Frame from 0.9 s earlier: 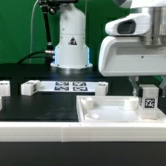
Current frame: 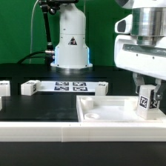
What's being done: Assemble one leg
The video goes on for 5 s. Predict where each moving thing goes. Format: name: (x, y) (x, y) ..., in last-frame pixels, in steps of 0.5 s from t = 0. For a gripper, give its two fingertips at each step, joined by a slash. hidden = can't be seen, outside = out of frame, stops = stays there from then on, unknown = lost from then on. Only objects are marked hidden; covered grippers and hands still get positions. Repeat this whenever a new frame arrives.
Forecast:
gripper: (143, 95)/(154, 98) (137, 94)/(161, 100) (133, 96)/(165, 98) (136, 97)/outside (143, 97)/(157, 97) (143, 96)/(158, 98) (146, 95)/(157, 98) (139, 93)/outside (134, 96)/outside (137, 94)/outside (144, 95)/(157, 96)

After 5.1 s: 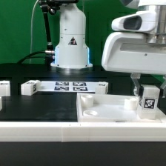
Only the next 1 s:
white table leg with tags: (149, 102) (142, 102) (136, 102)
white square tabletop: (116, 109) (112, 109) (107, 109)
gripper: (142, 95)/(157, 96) (136, 95)/(150, 97) (126, 93)/(140, 97)

